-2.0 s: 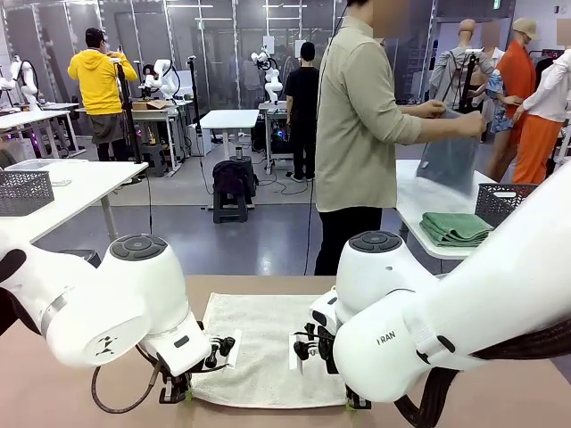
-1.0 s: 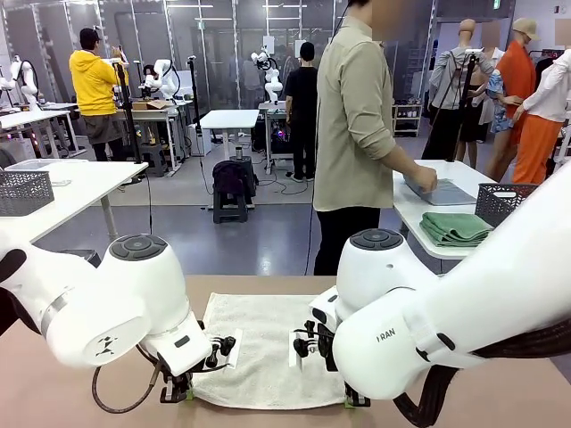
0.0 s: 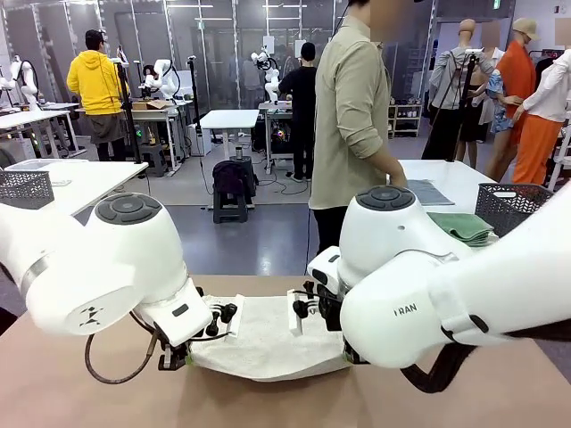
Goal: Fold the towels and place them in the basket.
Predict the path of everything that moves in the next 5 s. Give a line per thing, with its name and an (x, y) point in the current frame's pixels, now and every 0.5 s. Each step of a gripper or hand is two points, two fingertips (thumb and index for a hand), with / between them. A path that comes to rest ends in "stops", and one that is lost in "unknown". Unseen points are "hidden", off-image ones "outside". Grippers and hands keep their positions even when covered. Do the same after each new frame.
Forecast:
white towel: (269, 336) (269, 331) (269, 325) (269, 321) (268, 320) (268, 316) stops
hand on the left: (404, 185)/(399, 193) (414, 181)/(412, 190) (424, 178)/(425, 186) (431, 176)/(435, 183) (426, 178)/(430, 186) (415, 182)/(418, 190) (405, 184)/(407, 193) (401, 188)/(403, 197) (399, 191)/(400, 200) (402, 192)/(402, 201) (415, 192)/(408, 202)
hand on the right: (379, 177)/(384, 183) outside outside outside outside outside (417, 168)/(424, 174) (422, 169)/(429, 176) (421, 173)/(428, 180) (418, 176)/(425, 183) outside
robot's left gripper: (187, 363)/(187, 360) (193, 323)/(194, 320) (199, 298)/(199, 296) (203, 293)/(203, 291) (203, 293)/(203, 291) (204, 281)/(204, 280) (214, 281)/(214, 280) (212, 280)/(213, 278) (214, 282)/(215, 270) (214, 274)/(215, 259) (204, 265)/(205, 250)
robot's right gripper: (348, 357)/(348, 360) (338, 325)/(338, 327) (329, 294)/(329, 296) (326, 288)/(327, 290) (325, 289)/(325, 290) (327, 281)/(327, 282) (326, 277)/(326, 279) (330, 280)/(330, 282) (329, 268)/(328, 283) (329, 255)/(327, 277) (359, 263)/(341, 277)

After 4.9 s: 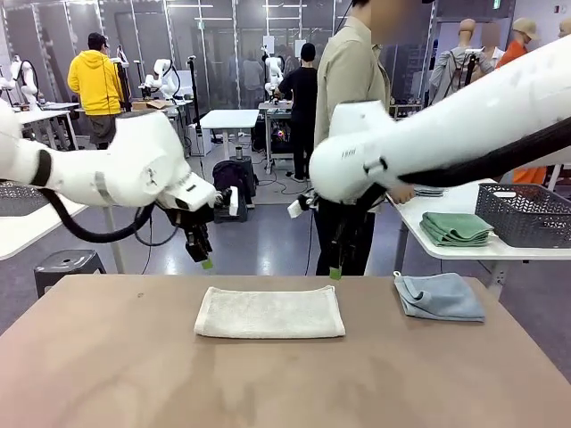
gray towel: (419, 189) (419, 189) hidden hidden hidden hidden hidden hidden hidden (458, 225) (458, 225)
hand on the left: (413, 193)/(406, 202) (423, 190)/(418, 198) (419, 189)/(415, 197) (406, 185)/(407, 194) (406, 183)/(410, 192) (437, 194)/(442, 204) (438, 206)/(442, 216) (404, 216)/(404, 227) (364, 243)/(356, 254) (436, 236)/(430, 247) (468, 235)/(462, 247)
robot's left gripper: (208, 267)/(209, 252) (169, 256)/(171, 242) (135, 272)/(144, 258) (131, 276)/(141, 262) stops
robot's right gripper: (350, 259)/(337, 276) (374, 274)/(349, 281) (374, 276)/(349, 283) (375, 280)/(348, 286) (361, 299)/(330, 298) (352, 305)/(322, 302) (349, 308)/(319, 304) (346, 312)/(320, 308) (343, 312)/(323, 309) (339, 312)/(330, 311) (335, 311)/(333, 311)

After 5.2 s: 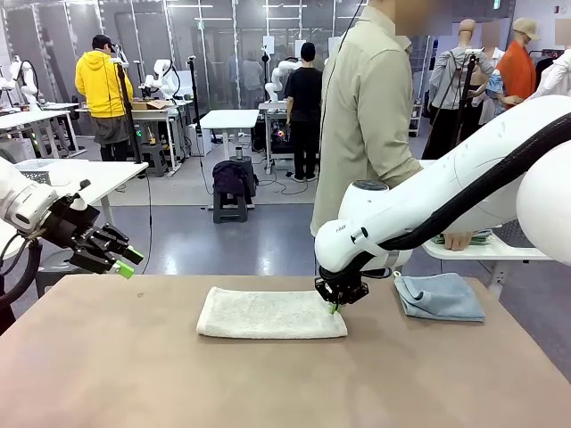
white towel: (272, 314) (295, 311) (288, 311) (279, 311) (267, 312) stops
dark gray plastic basket: (528, 215) (525, 215) (503, 205) (489, 200) hidden hidden hidden (440, 181) stops
hand on the left: (470, 237)/(464, 249) (456, 235)/(450, 247) (455, 233)/(451, 246) (452, 230)/(449, 243) (443, 223)/(440, 236) (436, 195)/(437, 205) (446, 164)/(450, 174) (444, 158)/(447, 168) (437, 166)/(441, 176) (434, 167)/(438, 177) (432, 168)/(436, 178)
robot's right gripper: (336, 312)/(334, 311) (353, 297)/(351, 297) (344, 282)/(342, 282) (296, 279)/(294, 279) (254, 287)/(252, 287) (250, 293)/(240, 292) (251, 284)/(232, 280) (286, 289)/(265, 290) (324, 287)/(302, 286) stops

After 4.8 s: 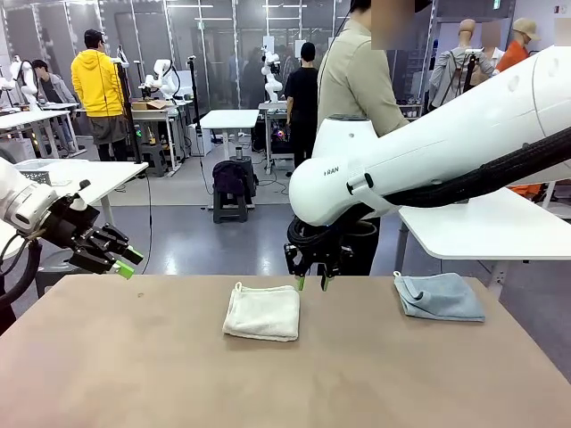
white towel: (262, 313) (262, 313) (262, 313) (262, 313) (262, 313) (262, 313) (262, 313) (263, 313) (263, 314) (281, 306) (314, 295)
hand on the left: (433, 168)/(436, 177) (431, 169)/(434, 178) (431, 177)/(434, 187) (419, 192)/(420, 202) (405, 206)/(404, 217) (386, 220)/(383, 231) (366, 234)/(361, 246) (350, 241)/(343, 252) (336, 242)/(329, 254) (313, 247)/(307, 257) (297, 247)/(292, 257)
hand on the right: outside outside outside outside (410, 161)/(418, 160) outside outside outside outside outside (367, 224)/(369, 234)
robot's right gripper: (322, 287)/(300, 286) (322, 287)/(300, 286) (318, 301)/(297, 296) (314, 312)/(295, 305) (304, 312)/(285, 306) (303, 312)/(285, 308) (294, 314)/(289, 313) (291, 312)/(290, 312) (292, 311)/(290, 311) (295, 307)/(293, 307) (344, 264)/(342, 264)

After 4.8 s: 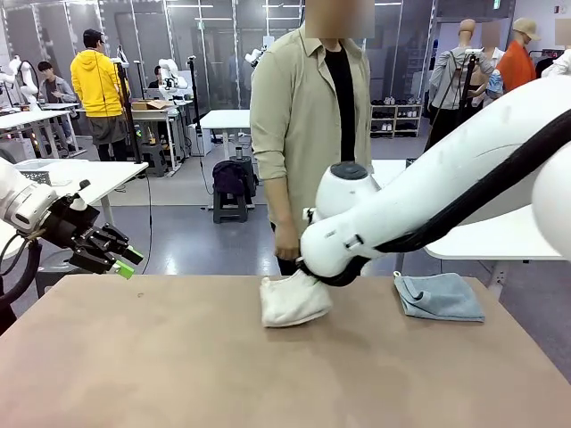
white towel: (294, 300) (344, 288) (393, 277) (423, 273) (423, 280) (424, 285) (424, 285) (424, 285) (424, 285) (421, 285) (419, 270)
light blue towel: (440, 298) (440, 298) (440, 298) (440, 298) (440, 298) (440, 298) (440, 298) (440, 298) (440, 298) (440, 297) (440, 279)
hand on the left: (298, 250)/(293, 259) (295, 242)/(290, 252) (291, 235)/(287, 245) (285, 234)/(282, 244) (277, 243)/(273, 253) (268, 250)/(264, 261) (265, 253)/(262, 263) (269, 253)/(266, 264) (288, 247)/(283, 259) (297, 244)/(293, 256) (292, 246)/(287, 257)
hand on the right: (366, 224)/(368, 234) (369, 226)/(370, 235) (372, 227)/(371, 237) (370, 229)/(369, 239) (361, 231)/(360, 241) (354, 233)/(353, 243) (375, 235)/(377, 247) (411, 245)/(421, 259) (443, 273)/(476, 292) (438, 283)/(474, 294) (434, 269)/(462, 268)
robot's right gripper: (318, 282)/(316, 282) (382, 249)/(381, 249) (422, 243)/(421, 243) (444, 252)/(435, 253) (459, 249)/(435, 254) (491, 209)/(455, 211) (535, 182)/(489, 180) (543, 194)/(496, 193) stops

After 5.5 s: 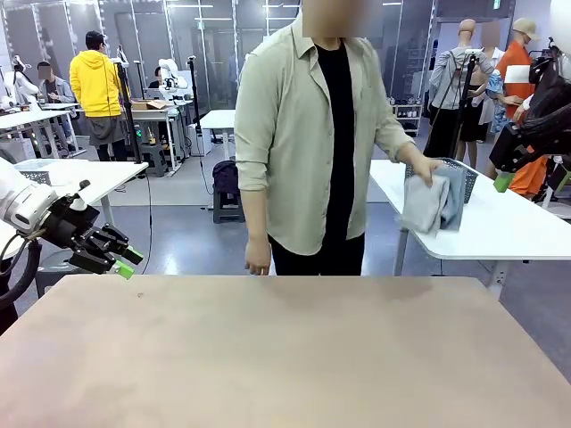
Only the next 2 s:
white towel: (424, 204) (440, 163) (446, 160) (442, 171) (442, 172)
light blue towel: (443, 198) (445, 159) hidden hidden hidden
hand on the left: (269, 266)/(266, 276) (340, 258)/(335, 267) (364, 241)/(356, 252) (382, 232)/(373, 243) (383, 234)/(371, 245)
hand on the right: (430, 185)/(443, 172) (443, 146)/(449, 140) (439, 151)/(446, 150) (433, 168)/(442, 164) (417, 155)/(423, 152)

